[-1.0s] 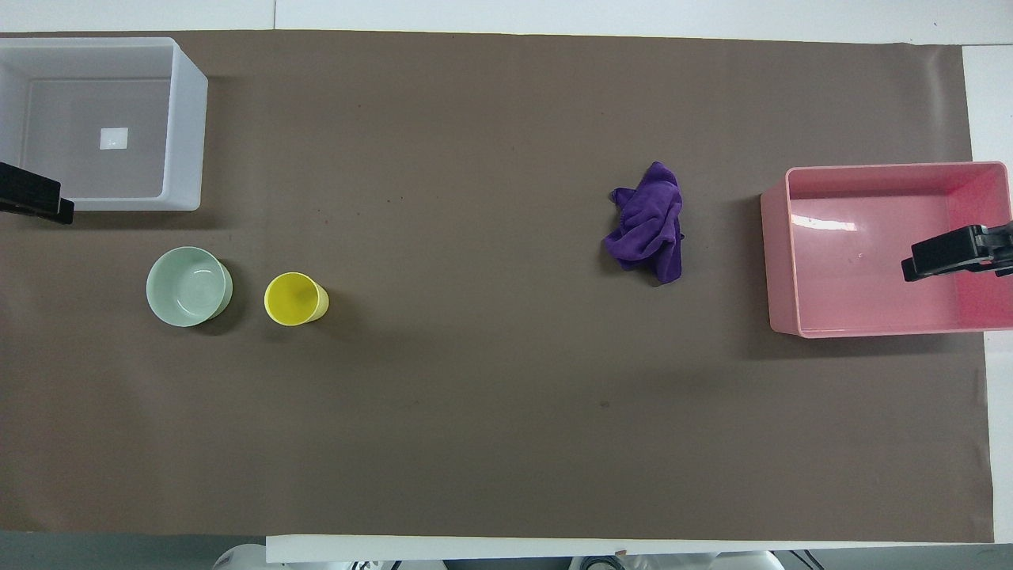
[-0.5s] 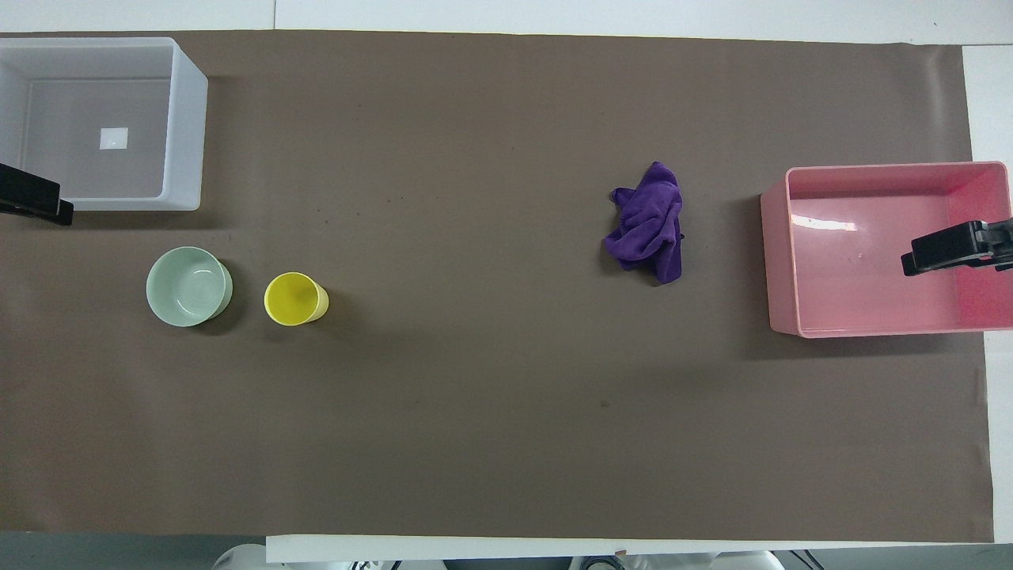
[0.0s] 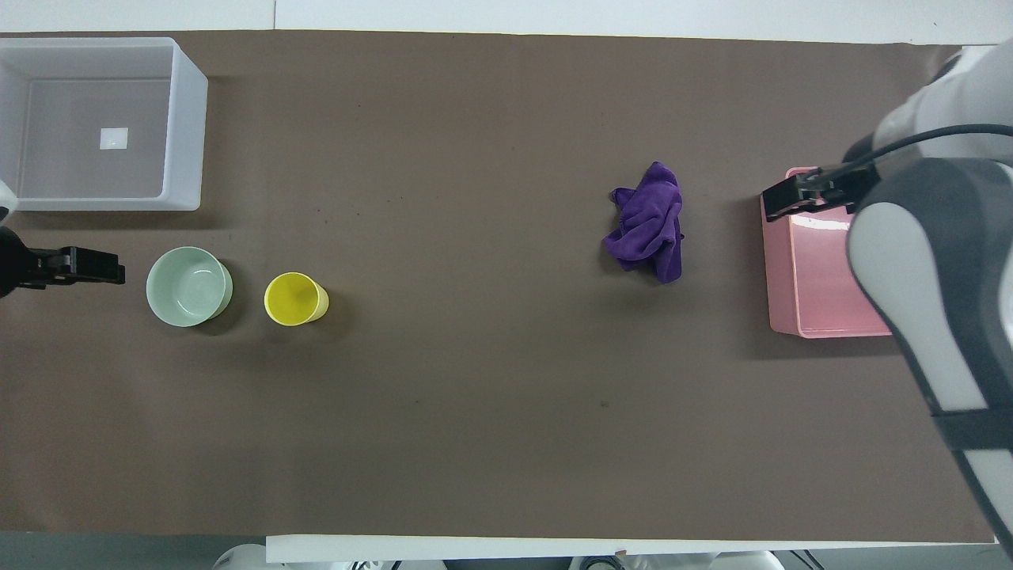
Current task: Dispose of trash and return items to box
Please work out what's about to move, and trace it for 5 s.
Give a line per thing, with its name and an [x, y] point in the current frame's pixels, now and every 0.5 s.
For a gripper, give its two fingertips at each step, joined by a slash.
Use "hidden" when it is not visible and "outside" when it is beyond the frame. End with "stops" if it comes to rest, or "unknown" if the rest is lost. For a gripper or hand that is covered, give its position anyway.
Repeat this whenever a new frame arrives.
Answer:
pale green bowl: [188, 287] [188, 287] [190, 287] [195, 299] [97, 208] [95, 138] [117, 125] [125, 132] stops
purple cloth: [646, 225] [646, 225] [646, 225] [669, 225] [768, 224] [897, 245] [932, 263] [880, 269] [859, 269] stops
robot's left gripper: [112, 271]/[37, 276] [165, 305]/[104, 313] [179, 309]/[151, 312] [160, 304]/[156, 305] [39, 221]/[36, 222] [45, 131]/[42, 131] [93, 144]/[89, 146] [86, 133]/[43, 143] [205, 230]/[138, 239] [300, 299]/[239, 308] [289, 318]/[253, 323]
robot's right gripper: [847, 207]/[774, 215] [701, 210]/[642, 217] [673, 232]/[638, 236] [673, 229]/[667, 229] [770, 225]/[763, 224] [952, 249]/[944, 249] [938, 269]/[931, 269] [905, 275]/[886, 275] [931, 257]/[868, 260] [943, 249]/[869, 252] [1006, 287]/[922, 290]

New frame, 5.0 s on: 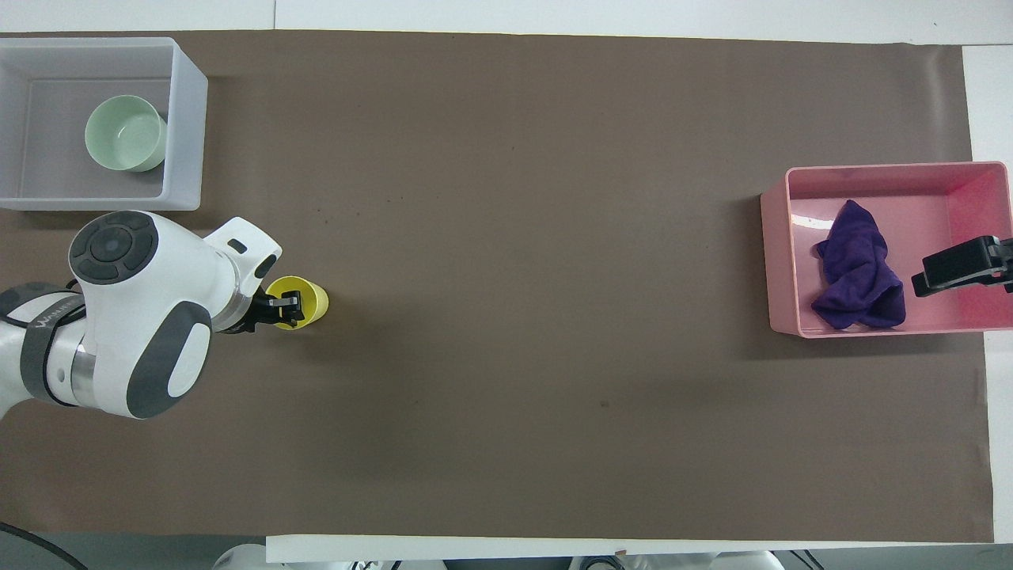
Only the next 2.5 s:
yellow cup: [296, 302] [286, 293] [203, 220] [97, 146] [116, 137] [111, 138]
robot's left gripper: [290, 318]/[251, 324] [272, 306]/[268, 307] [150, 212]/[147, 213] [60, 156]/[58, 158] [97, 153]/[91, 158] [69, 111]/[20, 150]
robot's right gripper: [1005, 284]/[921, 288] [1011, 313]/[927, 317] outside/[931, 321] outside/[932, 298] stops

